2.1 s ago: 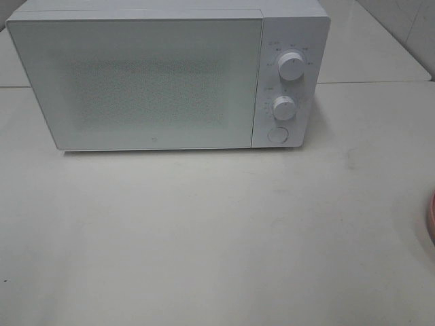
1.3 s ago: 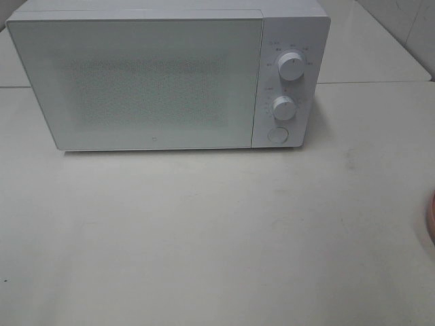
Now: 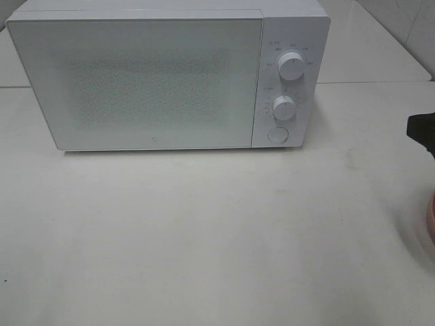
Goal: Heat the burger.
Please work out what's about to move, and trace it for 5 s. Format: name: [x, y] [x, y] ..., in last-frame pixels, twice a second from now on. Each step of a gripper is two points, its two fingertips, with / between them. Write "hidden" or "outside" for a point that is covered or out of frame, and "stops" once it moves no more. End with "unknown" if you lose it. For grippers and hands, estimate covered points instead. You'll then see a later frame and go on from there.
black robot gripper: [409, 127]/[411, 121] [366, 110]/[369, 102] [352, 109]/[355, 100] [318, 147]/[324, 139] [287, 160]/[292, 152] [285, 158]/[290, 149] [303, 153]/[305, 146] [305, 154]/[305, 147] [292, 155]/[292, 149] [279, 144]/[279, 139] [278, 139]/[278, 134]

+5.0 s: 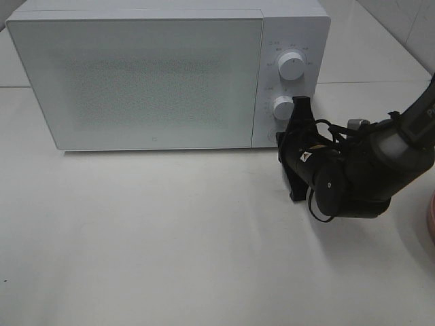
white microwave door: [145, 84] [145, 84] [124, 109] [102, 133] [82, 152] stops
black robot gripper: [278, 139]/[278, 134] [276, 137]/[276, 132] [275, 136]/[275, 131] [274, 136]/[274, 131] [275, 135]/[275, 130] [279, 146]/[279, 140] [291, 164]/[293, 161] [305, 180]/[309, 181] [332, 203]/[338, 203] [372, 215]/[377, 215] [406, 215]/[411, 214]

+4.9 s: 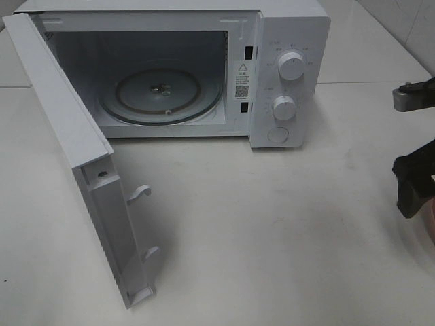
black robot gripper: [405, 216]/[411, 216] [411, 210]/[415, 209] [408, 223]/[427, 208] [403, 239]/[430, 218] [406, 245]/[431, 225] [416, 250]/[433, 232] [434, 251]/[434, 238] outside outside outside outside

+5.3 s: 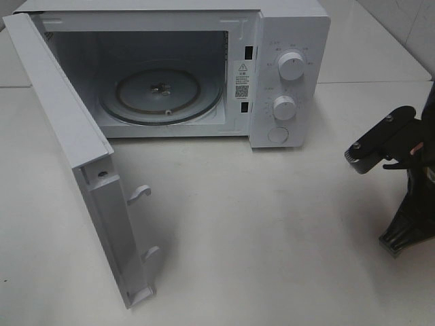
pink plate: [434, 175] [416, 173] [377, 182] [349, 178] [321, 173] [290, 175] [262, 167] [258, 169] [248, 166] [239, 156] [231, 144]
burger: hidden hidden [374, 144] [338, 142] [301, 140] [265, 144] [235, 132] [228, 139] [218, 137] [210, 127] [204, 114]
black robot gripper: [427, 203]/[432, 185] [410, 198]/[415, 181] [384, 189]/[389, 166] [362, 177]/[367, 156] [341, 166]/[344, 146] [314, 165]/[316, 146] [294, 151]/[294, 132] [291, 146]/[290, 129] [287, 134]/[286, 117] [283, 119]/[283, 103] [278, 109]/[277, 93]

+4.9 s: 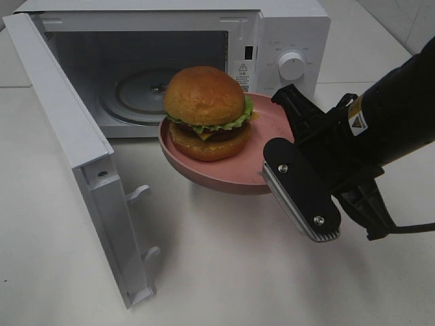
pink plate: [233, 143] [217, 144] [187, 136] [173, 129] [163, 116] [157, 105] [161, 92] [167, 90] [165, 91] [161, 92] [161, 92]
burger: [207, 113] [191, 115] [163, 108] [151, 104] [144, 91] [140, 80] [143, 68] [151, 65] [150, 67] [146, 69] [146, 69]
black robot gripper: [281, 108]/[281, 92] [262, 111]/[260, 96] [229, 104]/[228, 89] [208, 95]/[206, 81] [192, 81]/[190, 68] [180, 72]/[178, 60] [176, 73]/[175, 62] [180, 77]/[178, 66] [178, 86]/[181, 69] [174, 97]/[184, 71] [192, 110]/[202, 82]

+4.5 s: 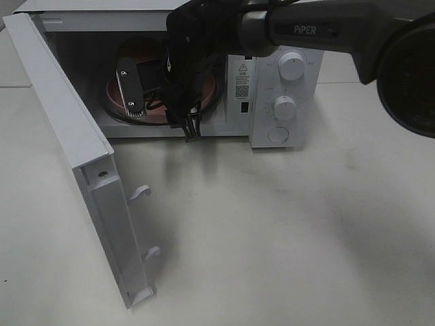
black robot gripper: [174, 97]/[184, 71] [192, 110]/[202, 82] [210, 124]/[220, 94] [228, 137]/[238, 105] [267, 166]/[289, 134] [347, 194]/[374, 157] outside outside outside outside outside

